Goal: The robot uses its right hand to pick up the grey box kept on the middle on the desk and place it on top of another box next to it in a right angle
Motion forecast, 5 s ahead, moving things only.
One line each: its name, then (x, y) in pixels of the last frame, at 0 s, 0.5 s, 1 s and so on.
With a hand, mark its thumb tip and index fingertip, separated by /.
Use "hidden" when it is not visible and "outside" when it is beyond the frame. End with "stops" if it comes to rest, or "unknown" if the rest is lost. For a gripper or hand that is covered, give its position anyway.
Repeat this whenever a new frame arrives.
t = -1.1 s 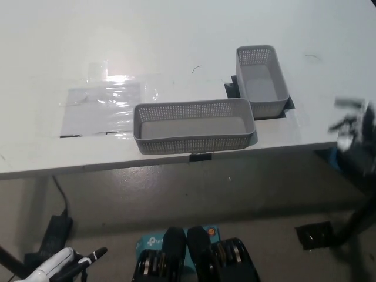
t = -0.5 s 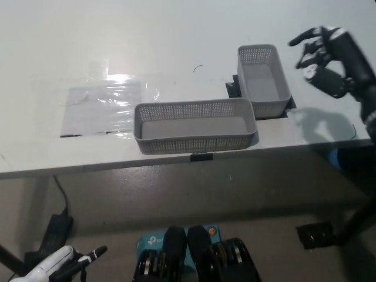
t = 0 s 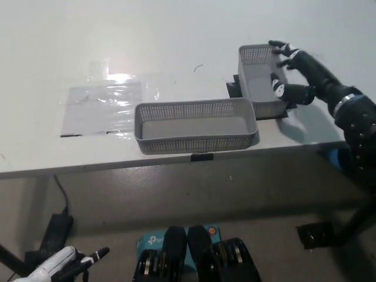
small grey perforated box: (263, 81) (263, 81) (263, 78) (263, 76) (263, 76) (263, 76) (263, 76) (265, 76) (271, 75) (275, 76) (283, 85)
right robot hand: (273, 74)/(269, 42) (253, 109)/(244, 79) (250, 113)/(240, 92) (251, 105)/(238, 84) (251, 97)/(238, 75) (257, 89)/(241, 67) (263, 99)/(247, 78) (269, 115)/(254, 91) (266, 113)/(254, 96) (263, 113)/(254, 97) (266, 119)/(261, 103)
left robot hand: (109, 250)/(85, 281) (108, 248)/(84, 280) (107, 245)/(82, 279) (108, 249)/(82, 281) (106, 251)/(80, 281) (104, 250)/(78, 281) (103, 248)/(76, 281) (101, 248)/(75, 280) (98, 247)/(72, 280) (96, 250)/(68, 281) (95, 254)/(67, 281)

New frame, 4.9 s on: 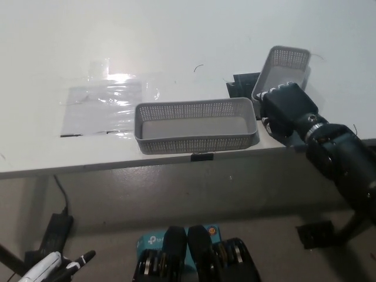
small grey perforated box: (281, 83) (296, 66) (283, 55) (226, 83) (204, 101) (200, 108) (194, 109) (190, 108) stops
right robot hand: (264, 118)/(257, 100) (278, 102)/(275, 83) (268, 91)/(265, 70) (218, 110)/(212, 93) (200, 124)/(193, 109) (195, 136)/(187, 123) (193, 146)/(177, 133) (199, 154)/(173, 124) (207, 143)/(175, 99) (250, 123)/(224, 76) (308, 113)/(292, 69)
left robot hand: (95, 253)/(67, 281) (94, 254)/(67, 281) (95, 252)/(68, 280) (97, 246)/(70, 277) (97, 242)/(71, 275) (97, 241)/(72, 275) (98, 242)/(72, 277) (99, 246)/(72, 280) (99, 248)/(73, 281) (99, 250)/(72, 281) (99, 252)/(72, 281)

